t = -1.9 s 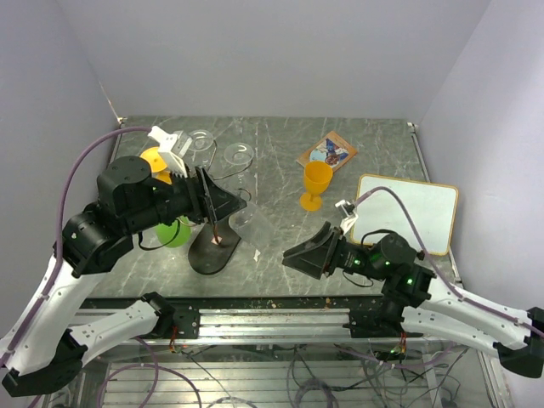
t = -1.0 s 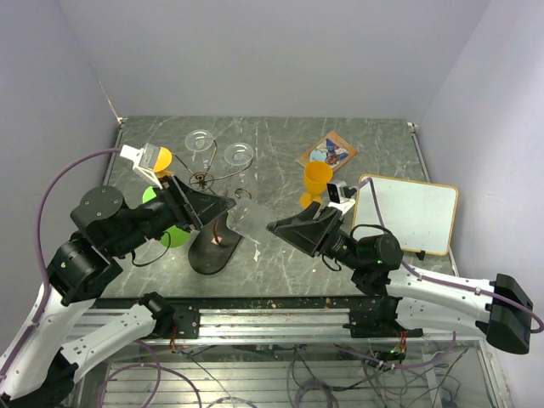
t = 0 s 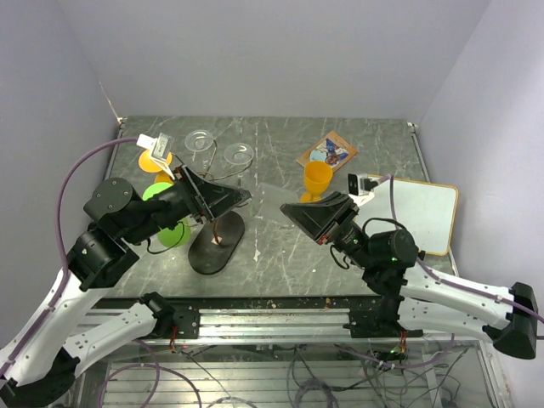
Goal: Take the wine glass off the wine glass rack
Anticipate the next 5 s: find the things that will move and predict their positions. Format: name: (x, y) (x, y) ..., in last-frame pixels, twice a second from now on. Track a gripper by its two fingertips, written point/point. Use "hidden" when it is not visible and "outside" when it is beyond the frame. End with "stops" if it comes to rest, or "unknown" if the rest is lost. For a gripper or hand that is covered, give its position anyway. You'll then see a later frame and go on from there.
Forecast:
clear wine glass: (272, 202) (304, 196) (321, 219) (317, 214) stops
robot's left gripper: (239, 189)/(247, 191) (207, 187)/(224, 192) (185, 187)/(206, 194) (157, 192)/(183, 197) (144, 201)/(173, 203) (136, 202)/(167, 201) (126, 218)/(145, 202) (152, 212)/(166, 191) (150, 211)/(157, 195) (151, 207)/(155, 199) (149, 206)/(150, 202)
robot's right gripper: (284, 203)/(283, 203) (311, 200)/(312, 200) (313, 232)/(314, 231) (312, 219)/(314, 218) (309, 217)/(311, 217) (305, 202)/(327, 193) (314, 197)/(342, 192) (328, 196)/(359, 189) (334, 199)/(365, 189) stops

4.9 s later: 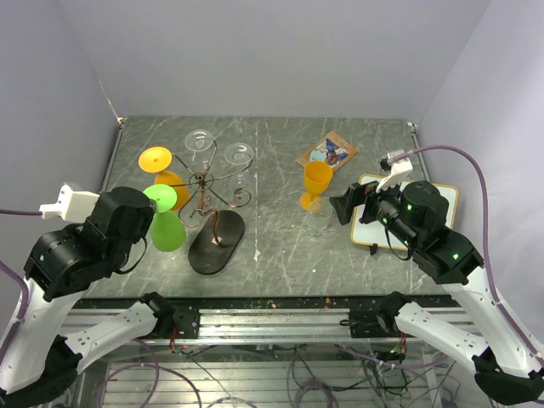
green wine glass: (164, 218) (157, 224) (150, 222) (146, 220) (150, 218) (153, 217) (155, 218) (156, 222) (156, 219) (154, 216) (154, 214)
robot's left gripper: (150, 206)/(151, 201) (147, 205)/(148, 202) (145, 200)/(145, 200) (140, 191)/(140, 191) (145, 184)/(145, 184) (151, 187)/(151, 187) (150, 196)/(150, 196) (150, 198)/(150, 198) (150, 196)/(150, 196) (147, 194)/(147, 194) (141, 192)/(141, 192)
robot's right gripper: (332, 196)/(363, 187) (333, 196)/(364, 186) (333, 196)/(364, 186) (335, 193)/(367, 183) (336, 193)/(368, 183) (298, 188)/(319, 174) (272, 176)/(287, 169) (255, 188)/(268, 179) (236, 195)/(248, 193) (237, 193)/(244, 193) (239, 192)/(246, 191)

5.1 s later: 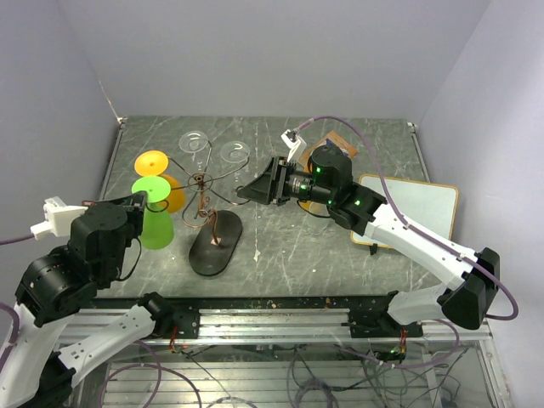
green wine glass: (154, 213) (175, 212) (172, 217) (170, 219) (173, 219) (174, 221) (173, 230) (181, 245) (200, 251) (219, 222) (239, 195)
robot's left gripper: (143, 192)/(143, 192) (166, 189)/(166, 189) (160, 197)/(160, 197) (160, 200)/(160, 200) (165, 201)/(165, 201) (166, 201)/(166, 201) (163, 211)/(163, 211) (163, 227)/(163, 227) (176, 246)/(176, 246) (180, 207)/(180, 207) (188, 182)/(188, 182)
robot's right gripper: (239, 192)/(246, 191) (239, 192)/(246, 191) (239, 192)/(247, 191) (238, 193)/(249, 192) (237, 192)/(250, 190) (236, 193)/(253, 190) (247, 193)/(265, 187) (275, 194)/(294, 186) (288, 223)/(301, 209) (287, 225)/(280, 210) (290, 200)/(276, 191)

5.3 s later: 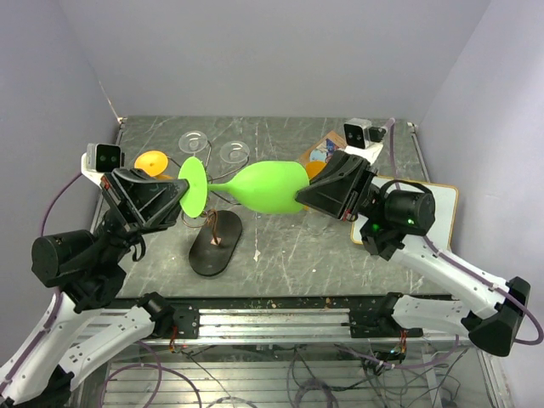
green wine glass: (251, 187) (327, 138) (334, 206) (332, 238) (326, 240) stops
robot's left gripper: (190, 178)/(190, 178) (195, 181)/(180, 181) (149, 176)/(153, 172) (142, 197)/(159, 188) (144, 212)/(161, 203) (161, 220)/(179, 211) (172, 224)/(186, 216) (179, 227)/(191, 220) stops
robot's right gripper: (295, 193)/(293, 192) (353, 153)/(353, 152) (338, 212)/(339, 212) (323, 237)/(325, 237) (317, 240)/(319, 240) (300, 224)/(328, 213) (274, 156)/(297, 152) (244, 139)/(259, 140) (231, 145)/(245, 144) (227, 149)/(242, 146) (233, 148)/(239, 147)

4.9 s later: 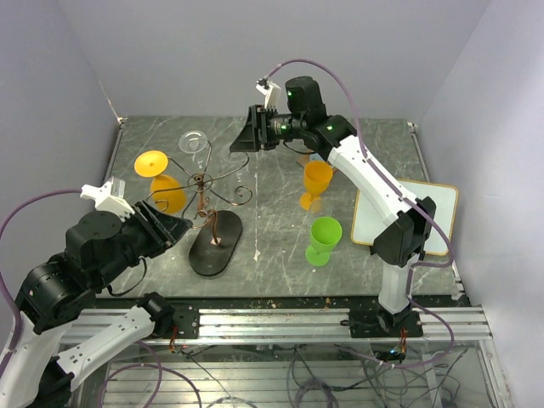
clear wine glass: (238, 168) (242, 167) (246, 166) (246, 166) (245, 168) (240, 172) (232, 169) (224, 157) (222, 153) (226, 146) (254, 115)
robot's left gripper: (182, 226)/(191, 221) (182, 226)/(190, 221) (182, 227)/(190, 222) (181, 227)/(189, 222) (180, 227)/(188, 223) (181, 226)/(188, 222) (181, 226)/(188, 222) (179, 228)/(188, 222) (174, 229)/(188, 221) (166, 230)/(182, 221) (155, 216)/(168, 216)
robot's right gripper: (231, 149)/(240, 148) (235, 144)/(237, 144) (236, 145)/(238, 145) (243, 144)/(243, 144) (245, 145)/(245, 145) (240, 150)/(241, 151) (230, 146)/(230, 147) (224, 135)/(225, 136) (224, 130)/(224, 131) (231, 118)/(231, 119) (261, 91)/(261, 91)

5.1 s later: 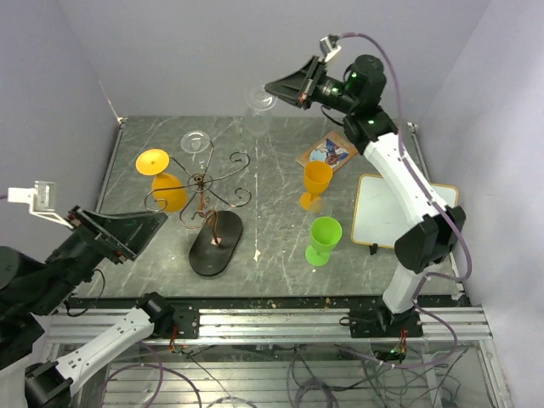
clear wine glass: (258, 110) (294, 94) (313, 100) (315, 105) (313, 112) (306, 120) (302, 131) (289, 136) (295, 167) (300, 195) (302, 203)
robot's left gripper: (154, 212)/(166, 213) (232, 138)/(248, 141) (253, 113)/(261, 118) (250, 120)/(251, 122) (269, 120)/(265, 121) (279, 128)/(278, 128) (278, 135)/(278, 135) (274, 135)/(274, 135) (297, 166)/(299, 167) (307, 195)/(309, 196) (309, 203)/(311, 204)
robot's right gripper: (265, 87)/(265, 88) (334, 78)/(333, 78) (370, 86)/(367, 86) (389, 89)/(386, 89) (375, 92)/(372, 92) (363, 101)/(360, 102) (379, 88)/(348, 101) (368, 84)/(383, 97) (377, 120)/(406, 126) (406, 126)/(444, 133) (414, 131)/(456, 137)

